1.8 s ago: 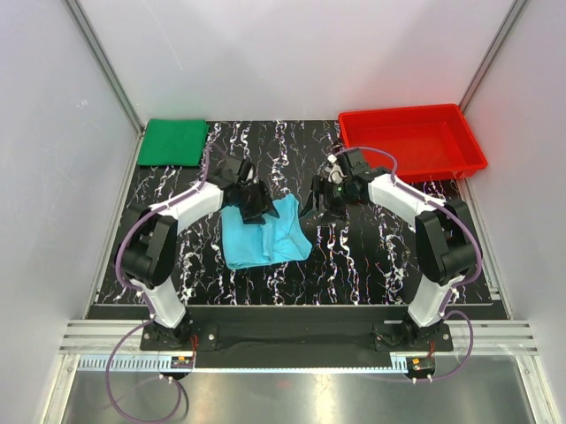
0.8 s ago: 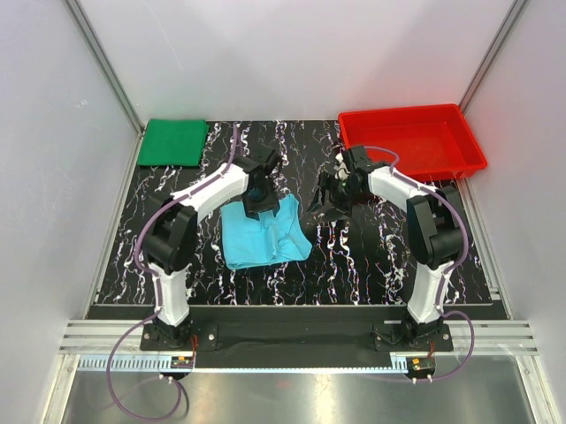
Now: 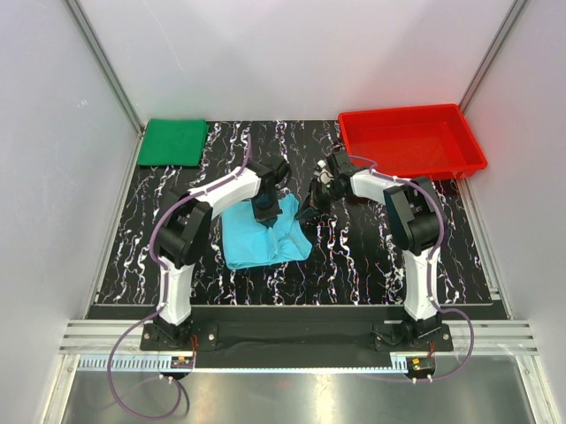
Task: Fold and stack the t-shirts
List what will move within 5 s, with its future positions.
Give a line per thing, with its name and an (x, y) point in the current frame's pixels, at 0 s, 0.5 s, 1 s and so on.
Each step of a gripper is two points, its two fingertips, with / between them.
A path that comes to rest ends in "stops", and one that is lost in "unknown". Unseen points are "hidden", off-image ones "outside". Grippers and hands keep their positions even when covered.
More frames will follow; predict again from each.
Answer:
light blue t-shirt: (264, 233) (266, 231) (267, 230) (269, 230) (271, 230) (272, 231) (273, 231) (274, 231) (277, 230) stops
robot's left gripper: (270, 226)/(270, 226) (272, 218)/(272, 218) (276, 209)/(276, 209) (286, 209)/(286, 209) (291, 212)/(291, 212) (295, 214)/(295, 214) (295, 215)/(295, 215) (295, 216)/(295, 216) (302, 213)/(302, 213) (299, 218)/(306, 217) (278, 203)/(282, 202)
robot's right gripper: (296, 218)/(296, 218) (288, 225)/(288, 225) (287, 226)/(287, 226) (287, 226)/(287, 226) (287, 226)/(287, 226) (288, 226)/(288, 226) (293, 224)/(293, 224) (296, 225)/(296, 225) (295, 225)/(295, 225) (301, 224)/(301, 224) (324, 199)/(324, 199)

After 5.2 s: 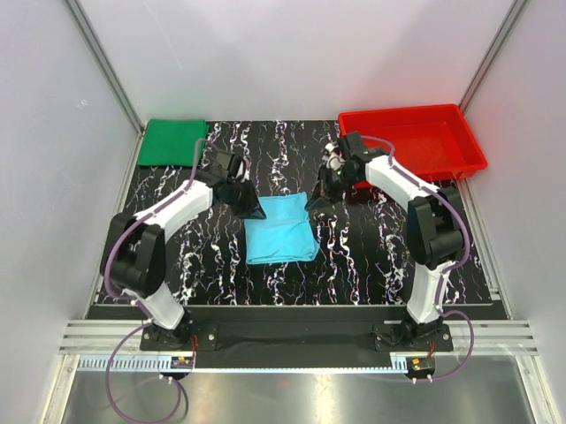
robot's left gripper: (264, 216)/(266, 216) (263, 228)/(266, 227) (257, 231)/(269, 228) (240, 256)/(255, 250) (242, 260)/(252, 256) (243, 268)/(250, 265) (231, 213)/(245, 206) (236, 208)/(249, 201) (248, 204)/(251, 202) (245, 204)/(245, 204) (234, 190)/(240, 188)
robot's right gripper: (307, 208)/(307, 208) (314, 256)/(314, 256) (311, 245)/(322, 250) (313, 251)/(321, 254) (314, 252)/(315, 253) (317, 257)/(319, 258) (302, 205)/(315, 208) (304, 203)/(315, 205) (308, 201)/(311, 201) (308, 198)/(308, 198) (309, 191)/(321, 193)

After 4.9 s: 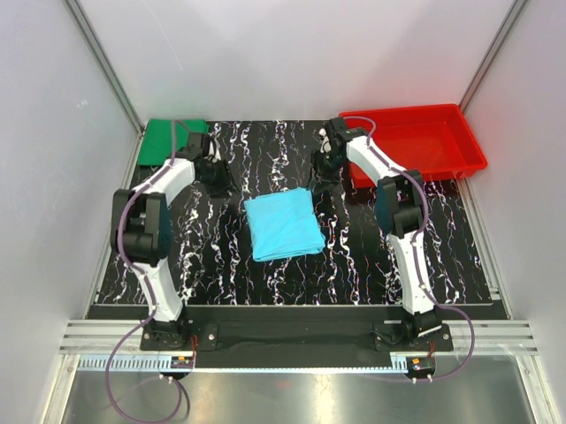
robot's left gripper: (231, 196)/(239, 192) (273, 228)/(274, 228) (267, 245)/(268, 245) (283, 267)/(287, 266) (285, 210)/(293, 208) (241, 229)/(253, 227) (231, 221)/(245, 216) (196, 213)/(211, 204) (165, 235)/(177, 217) (167, 240)/(177, 221) (171, 243)/(181, 225)
robot's right gripper: (308, 189)/(319, 191) (313, 219)/(314, 220) (319, 245)/(319, 245) (314, 216)/(314, 216) (316, 197)/(325, 198) (316, 227)/(326, 230) (305, 207)/(314, 210) (304, 195)/(327, 193) (256, 262)/(262, 243) (254, 278)/(255, 256) (248, 261)/(248, 246)

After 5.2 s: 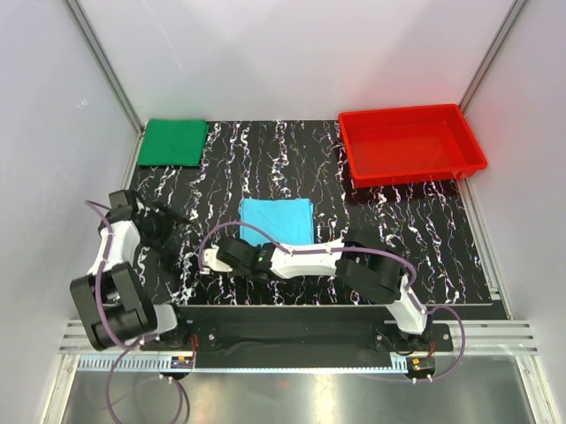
light blue t-shirt: (276, 231) (275, 233) (275, 235) (275, 235) (272, 232) (258, 213) (229, 180) (198, 149) (189, 141) (185, 139) (180, 134)
robot's left gripper: (181, 244)/(192, 223) (217, 234)/(226, 211) (240, 232)/(250, 208) (243, 230)/(254, 208) (249, 217)/(250, 216) (244, 198)/(244, 198) (220, 149)/(220, 149) (193, 116)/(193, 116) (185, 113)/(185, 113) (178, 108)/(178, 108) (172, 103)/(172, 103)
robot's right gripper: (251, 255)/(251, 255) (252, 235)/(252, 235) (259, 232)/(259, 232) (259, 231)/(259, 230) (258, 232)/(260, 228) (288, 247)/(308, 224) (309, 264)/(332, 243) (307, 252)/(331, 234) (305, 248)/(328, 231) stops

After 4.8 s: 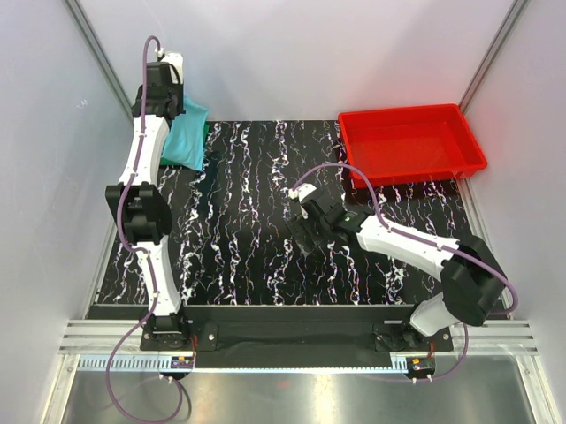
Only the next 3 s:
light blue t-shirt: (180, 134) (180, 134) (177, 137) (174, 141) (172, 143) stops
robot's left gripper: (173, 104)/(173, 104) (171, 104)/(171, 104) (165, 108)/(165, 108) (161, 114)/(161, 114) (131, 127)/(155, 122) (190, 127)/(219, 121) (236, 246)/(253, 240)
robot's right gripper: (303, 245)/(326, 228) (301, 244)/(325, 228) (298, 239)/(321, 224) (293, 235)/(316, 220) (295, 233)/(319, 220) (311, 243)/(338, 238) (344, 256)/(352, 273)

